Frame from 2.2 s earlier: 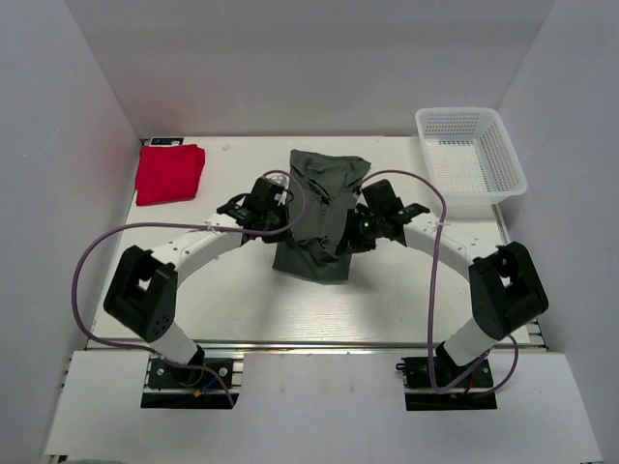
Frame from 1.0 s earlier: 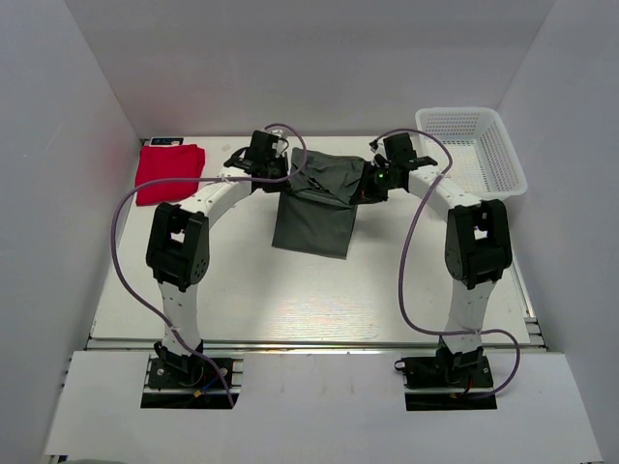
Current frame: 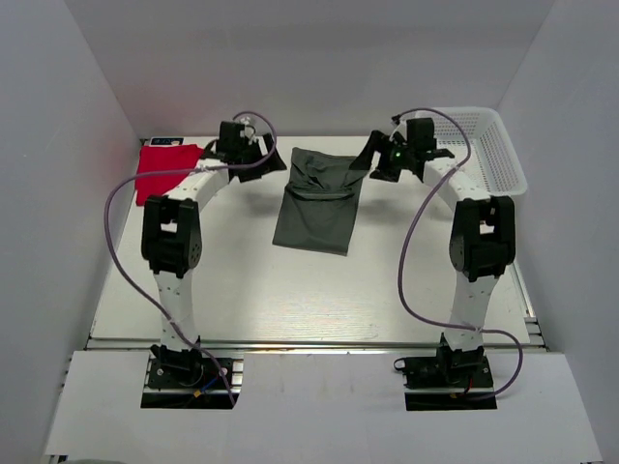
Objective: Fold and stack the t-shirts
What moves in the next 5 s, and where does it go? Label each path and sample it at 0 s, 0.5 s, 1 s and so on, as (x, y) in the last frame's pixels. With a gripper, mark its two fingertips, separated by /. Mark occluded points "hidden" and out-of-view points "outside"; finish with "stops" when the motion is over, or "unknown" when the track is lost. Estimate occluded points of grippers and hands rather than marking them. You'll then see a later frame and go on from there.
dark grey t-shirt: (320, 201) (320, 201) (319, 199) (319, 199) (319, 200) (319, 200) (319, 202) (320, 215) (318, 251) (318, 259) (315, 253)
robot's left gripper: (263, 175)/(285, 168) (277, 222)/(298, 223) (303, 230)/(321, 235) (302, 231)/(320, 237) (286, 221)/(309, 224) (256, 243)/(280, 241) (274, 239)/(277, 239) (275, 259)/(275, 259) (278, 276)/(278, 276) (279, 254)/(279, 254) (281, 223)/(281, 223)
robot's right gripper: (350, 167)/(369, 176) (304, 211)/(323, 212) (293, 198)/(311, 200) (306, 155)/(327, 158) (328, 190)/(352, 190) (333, 243)/(354, 249) (334, 252)/(335, 252) (341, 262)/(341, 262) (355, 287)/(355, 287) (354, 269)/(354, 269) (355, 248)/(355, 248)

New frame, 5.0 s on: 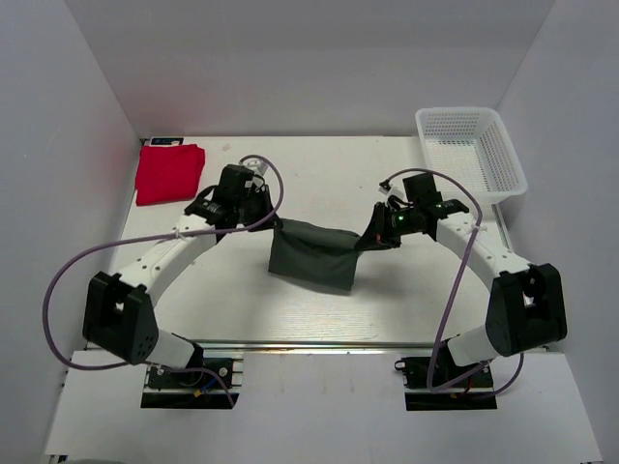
dark grey t-shirt: (315, 253) (318, 245) (320, 241) (320, 241) (320, 241) (318, 238) (316, 234) (317, 228) (317, 228) (314, 227) (296, 224)
robot's left gripper: (281, 223)/(281, 223) (290, 209)/(290, 209) (280, 190)/(305, 185) (289, 196)/(311, 199) (299, 210)/(299, 210) (296, 198)/(296, 198) (287, 202)/(287, 202) (267, 192)/(293, 194) (273, 217)/(298, 220) (290, 220)/(298, 222) (273, 215)/(273, 215)
robot's right gripper: (355, 248)/(355, 248) (360, 236)/(360, 236) (354, 199)/(373, 208) (357, 216)/(377, 223) (353, 223)/(365, 226) (356, 216)/(356, 216) (358, 216)/(358, 216) (352, 194)/(375, 200) (357, 214)/(380, 221) (358, 216)/(381, 222) (368, 232)/(391, 237)

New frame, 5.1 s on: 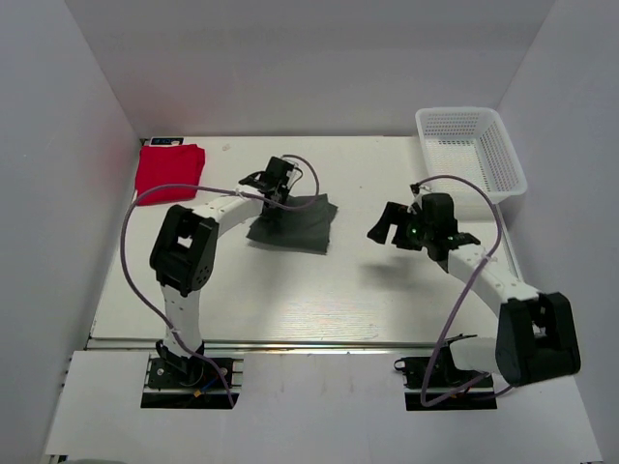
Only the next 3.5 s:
dark grey t-shirt: (294, 223) (236, 190) (195, 161) (181, 161) (173, 166) stops
robot's left gripper: (269, 212)/(269, 212) (217, 174)/(217, 174) (182, 141)/(182, 141) (161, 138)/(161, 138) (147, 155)/(149, 155) (135, 151)/(163, 156) (178, 156)/(207, 154) (251, 247)/(279, 252)
robot's right gripper: (369, 233)/(393, 238) (381, 229)/(407, 235) (384, 235)/(411, 242) (382, 229)/(408, 236) (377, 227)/(403, 234) (375, 226)/(401, 233) (379, 232)/(405, 237) (383, 252)/(409, 256)

